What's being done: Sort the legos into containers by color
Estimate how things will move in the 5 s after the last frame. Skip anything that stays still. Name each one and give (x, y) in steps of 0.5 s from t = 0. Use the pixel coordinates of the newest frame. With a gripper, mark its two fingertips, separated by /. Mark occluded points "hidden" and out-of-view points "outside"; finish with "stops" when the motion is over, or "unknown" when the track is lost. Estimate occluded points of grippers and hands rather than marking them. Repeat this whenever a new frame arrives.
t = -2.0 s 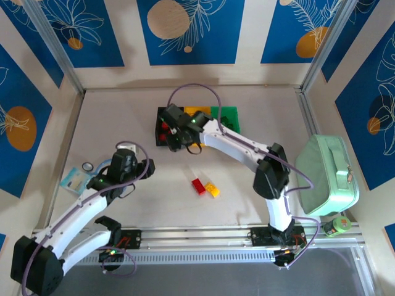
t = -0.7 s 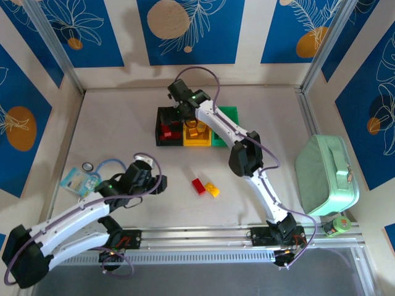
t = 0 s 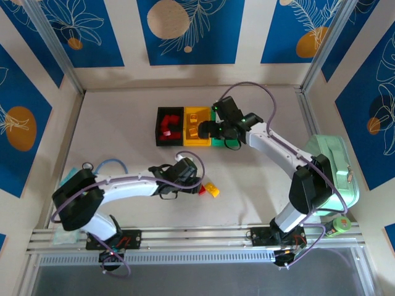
red lego brick: (199, 187) (195, 181) (188, 173) (188, 173) (187, 173) (182, 166) (174, 142) (173, 123) (176, 128) stops
yellow lego brick: (212, 189) (212, 189) (213, 189) (213, 189) (213, 189) (213, 189) (213, 189) (213, 189) (213, 189) (213, 189) (204, 171)
robot's left gripper: (181, 181)/(197, 184) (190, 181)/(201, 182) (177, 172)/(187, 171) (177, 172)/(193, 171) (180, 171)/(194, 171) (183, 170)/(189, 170) (166, 133)/(172, 132) (167, 117)/(177, 116) (159, 121)/(173, 119) (144, 135)/(159, 134) (133, 154)/(148, 153)
robot's right gripper: (203, 132)/(221, 132) (211, 143)/(229, 144) (214, 144)/(231, 146) (215, 144)/(232, 146) (220, 146)/(237, 148) (224, 149)/(241, 152) (226, 154)/(243, 157) (224, 169)/(242, 171) (216, 183)/(233, 180) (209, 190)/(220, 186) (205, 178)/(210, 176)

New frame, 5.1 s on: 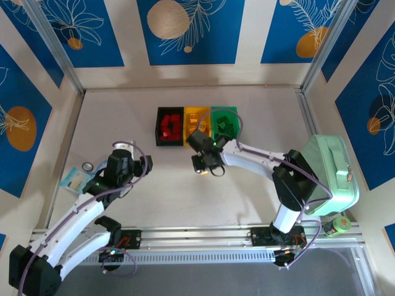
yellow lego brick: (202, 167) (194, 125) (197, 125) (199, 125) (201, 126) stops
robot's left gripper: (132, 159)/(147, 158) (124, 168)/(140, 166) (124, 171)/(139, 169) (124, 171)/(139, 168) (124, 170)/(140, 168) (123, 157)/(142, 156) (120, 145)/(141, 145) (113, 146)/(138, 146) (103, 158)/(128, 157) (106, 165)/(130, 165) (104, 163)/(128, 161)
robot's right gripper: (201, 166)/(206, 165) (192, 126)/(197, 126) (186, 123)/(191, 122) (193, 122)/(199, 121) (192, 119)/(207, 117) (204, 111)/(222, 109) (228, 126)/(247, 122) (255, 146)/(280, 146) (260, 159)/(284, 161) (254, 168)/(278, 168) (259, 163)/(283, 165)

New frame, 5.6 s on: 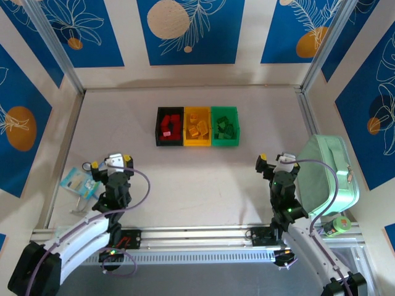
robot's left gripper: (97, 162)/(121, 157) (96, 160)/(120, 154) (97, 158)/(121, 152) (98, 157)/(121, 151) (99, 155)/(122, 149) (99, 153)/(122, 146) (99, 152)/(122, 146) (112, 144)/(135, 143) (115, 142)/(138, 143) (110, 139)/(132, 138) (111, 139)/(133, 139)
robot's right gripper: (266, 155)/(289, 160) (269, 153)/(292, 160) (271, 153)/(294, 160) (273, 153)/(294, 161) (269, 148)/(291, 156) (268, 144)/(289, 151) (250, 140)/(272, 140) (249, 141)/(270, 140) (254, 133)/(275, 133) (251, 136)/(272, 135) (253, 137)/(274, 138)

